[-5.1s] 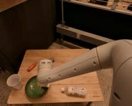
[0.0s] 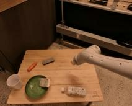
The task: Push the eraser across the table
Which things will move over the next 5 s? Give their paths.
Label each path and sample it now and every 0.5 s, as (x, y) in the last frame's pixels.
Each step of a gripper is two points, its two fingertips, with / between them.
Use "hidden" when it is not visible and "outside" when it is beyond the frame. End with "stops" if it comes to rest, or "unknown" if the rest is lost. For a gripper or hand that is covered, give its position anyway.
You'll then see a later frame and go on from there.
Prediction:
robot's right gripper: (72, 62)/(72, 63) (73, 62)/(72, 63) (73, 61)/(72, 62) (73, 58)/(72, 59) (73, 57)/(71, 58) (73, 56)/(71, 57) (72, 55)/(71, 56) (72, 52)/(70, 53) (68, 50)/(67, 51) (65, 48)/(64, 50) (63, 47)/(62, 48)

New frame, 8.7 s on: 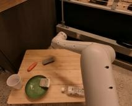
robot's right gripper: (53, 47)/(52, 48) (54, 47)/(53, 48) (54, 47)/(53, 48) (54, 47)/(53, 48) (54, 47)/(53, 48) (53, 45)/(52, 46) (51, 45)/(50, 46) (49, 48)/(48, 50) (49, 52)/(48, 53) (49, 54)/(48, 55) (47, 57)/(46, 57)

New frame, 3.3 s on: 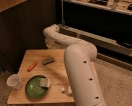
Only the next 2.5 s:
robot's right gripper: (49, 47)/(48, 48) (48, 51)/(48, 52) (49, 53)/(48, 54) (48, 56)/(47, 57) (46, 57)/(45, 58) (47, 56)/(45, 57)

